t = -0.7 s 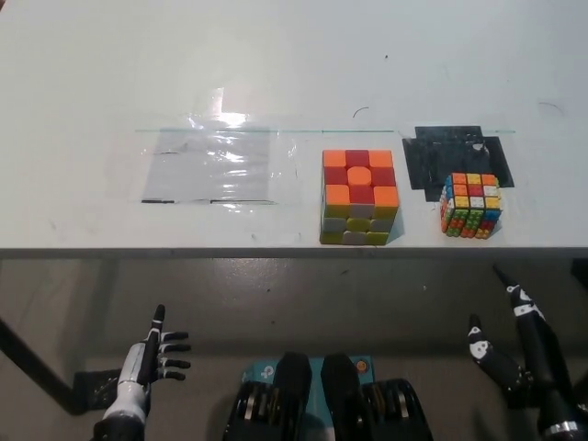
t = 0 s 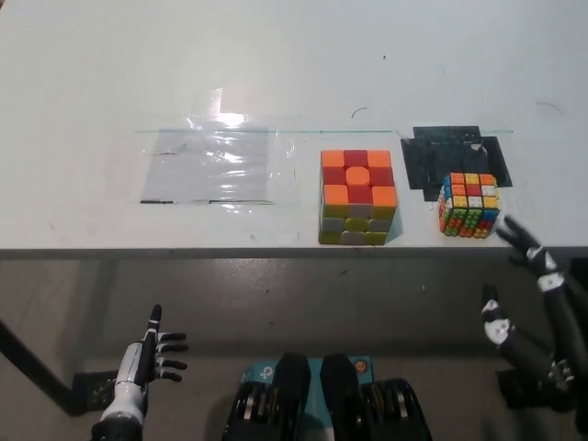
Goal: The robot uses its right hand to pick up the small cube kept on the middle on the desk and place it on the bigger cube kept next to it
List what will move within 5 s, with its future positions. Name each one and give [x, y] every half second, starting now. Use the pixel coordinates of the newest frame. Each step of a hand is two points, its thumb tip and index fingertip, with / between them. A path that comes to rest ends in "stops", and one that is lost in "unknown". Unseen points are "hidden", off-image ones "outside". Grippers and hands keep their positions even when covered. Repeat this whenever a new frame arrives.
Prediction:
left robot hand: [158, 306]/[186, 336] [157, 305]/[186, 336] [157, 304]/[185, 335] [158, 302]/[186, 334] [160, 295]/[187, 326] [160, 287]/[189, 319] [161, 280]/[189, 311] [161, 273]/[187, 301] stops
right robot hand: [488, 285]/[505, 217] [489, 229]/[515, 141] [459, 205]/[484, 119] [429, 196]/[443, 123] [426, 206]/[430, 136] [438, 207]/[435, 146] [436, 206]/[433, 151] [430, 195]/[429, 142] [429, 193]/[434, 155] [428, 194]/[442, 175] [430, 188]/[444, 173]

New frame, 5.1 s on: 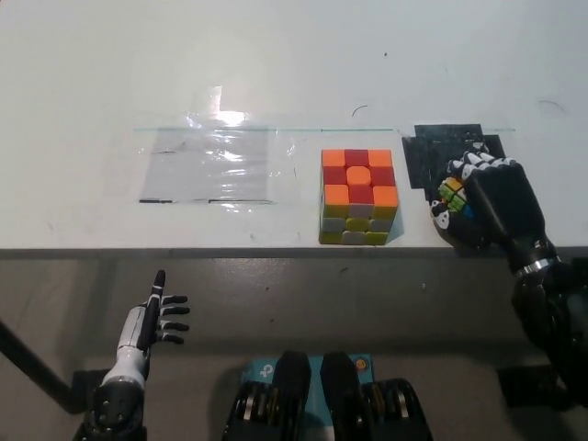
small multicolored puzzle cube: [467, 198] [457, 172] [431, 136] [402, 122] [376, 141] [370, 157] [367, 166] [355, 172] stops
left robot hand: [162, 270]/[187, 300] [162, 272]/[187, 300] [161, 281]/[187, 310] [160, 285]/[187, 317] [160, 284]/[188, 317] [161, 282]/[188, 314] [161, 277]/[188, 308] [163, 283]/[188, 311] [162, 296]/[188, 326] [164, 306]/[189, 337] [164, 317]/[190, 347]
right robot hand: [431, 186]/[445, 173] [424, 173]/[429, 150] [397, 127]/[400, 115] [366, 107]/[368, 103] [339, 128]/[339, 119] [332, 145]/[328, 124] [330, 158]/[325, 117] [315, 184]/[317, 107] [313, 210]/[313, 113] [311, 220]/[306, 117] [307, 218]/[300, 113]

